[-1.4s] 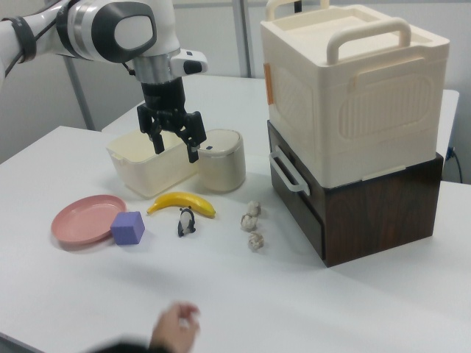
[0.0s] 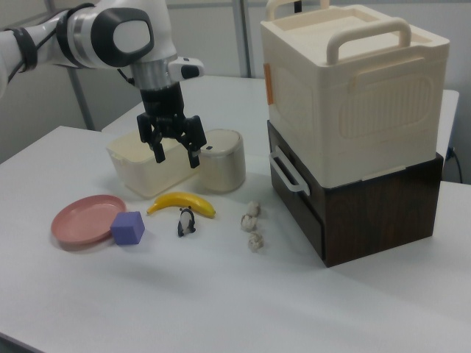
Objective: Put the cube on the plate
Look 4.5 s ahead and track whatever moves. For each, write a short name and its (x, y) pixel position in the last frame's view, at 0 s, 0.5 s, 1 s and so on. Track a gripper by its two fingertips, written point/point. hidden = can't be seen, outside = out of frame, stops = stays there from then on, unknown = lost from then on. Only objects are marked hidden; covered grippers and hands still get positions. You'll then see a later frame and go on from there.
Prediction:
purple cube: (127, 228) (127, 228) (127, 228) (125, 228) (104, 223) (77, 217) (60, 219) (58, 235) (62, 235) (64, 236)
pink plate: (89, 220) (89, 220) (89, 220) (82, 220) (74, 225) (66, 231) (59, 235) (57, 236) stops
gripper: (195, 167)/(163, 163) (176, 181)/(143, 177) (145, 203)/(113, 202) (141, 230)/(111, 231) (133, 214)/(114, 214) (96, 211)/(76, 211) (64, 224)/(40, 223) (72, 218)/(41, 216) (105, 172)/(76, 167) (170, 169)/(143, 164)

